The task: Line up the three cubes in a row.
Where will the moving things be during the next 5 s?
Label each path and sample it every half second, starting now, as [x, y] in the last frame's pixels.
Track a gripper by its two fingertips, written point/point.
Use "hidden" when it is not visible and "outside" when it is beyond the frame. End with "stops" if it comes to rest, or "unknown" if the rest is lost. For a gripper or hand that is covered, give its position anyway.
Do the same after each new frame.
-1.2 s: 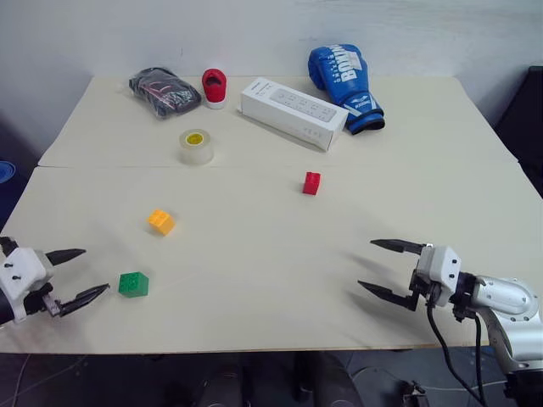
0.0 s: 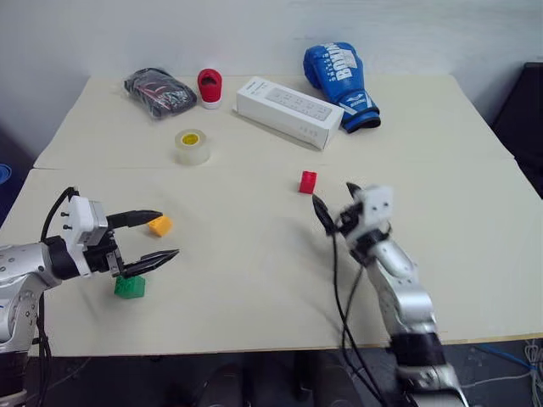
red toy brick: [308, 182] [302, 180] [295, 182] [295, 217] [303, 265] [300, 263] [300, 263] [301, 263] [301, 264] [305, 264] [309, 264]
green toy brick: [130, 287] [124, 290] [122, 291] [125, 289] [126, 289] hidden [129, 286] [130, 286] [131, 285] [190, 273] [257, 265]
yellow toy brick: [159, 223] [152, 226] [149, 227] [151, 225] [154, 224] [157, 222] [157, 223] [158, 223] [159, 223] [165, 220] [170, 217]
left gripper: [163, 214]/[179, 251] [170, 212]/[187, 249] [174, 208]/[193, 245] [184, 219]/[200, 259] [198, 241]/[207, 285] [159, 244]/[173, 283] [105, 247]/[125, 277] [125, 259]/[135, 286] [144, 270]/[144, 295] [200, 264]/[201, 285] [264, 256]/[267, 279]
right gripper: [347, 182]/[312, 194] [324, 170]/[291, 178] [308, 175]/[281, 181] [301, 209]/[292, 221] [302, 253]/[306, 273] [305, 243]/[310, 272] [319, 234]/[324, 278] [329, 244]/[331, 292] [338, 254]/[339, 305] [357, 253]/[352, 300] [365, 247]/[354, 293]

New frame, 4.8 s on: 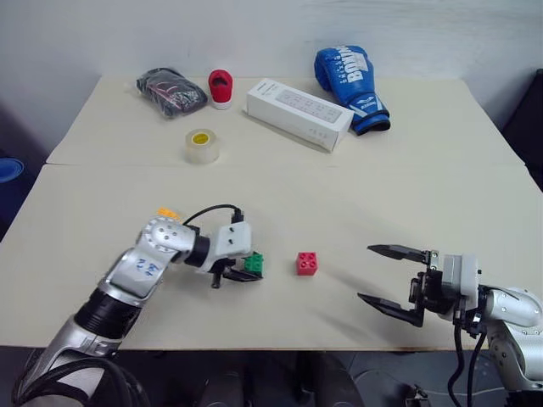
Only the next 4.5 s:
green toy brick: [253, 265] [264, 265] [256, 266] stops
yellow toy brick: [167, 219] [175, 215] [165, 220] [163, 222] [162, 223] [162, 220] [193, 251] [202, 258] [206, 264] [208, 266]
left gripper: [260, 256]/[263, 277] [271, 256]/[274, 282] [216, 248]/[218, 281] [166, 218]/[184, 243] [152, 189]/[182, 207] [159, 211]/[178, 220] [208, 243]/[205, 265] [210, 245]/[205, 272] [205, 243]/[199, 279] [184, 232]/[182, 272]
right gripper: [367, 248]/[356, 293] [363, 246]/[351, 293] [361, 241]/[349, 287] [350, 231]/[337, 276] [336, 223]/[321, 269] [338, 224]/[319, 267] [354, 229]/[336, 273] [360, 232]/[343, 277] [365, 235]/[350, 281] [375, 237]/[364, 285]

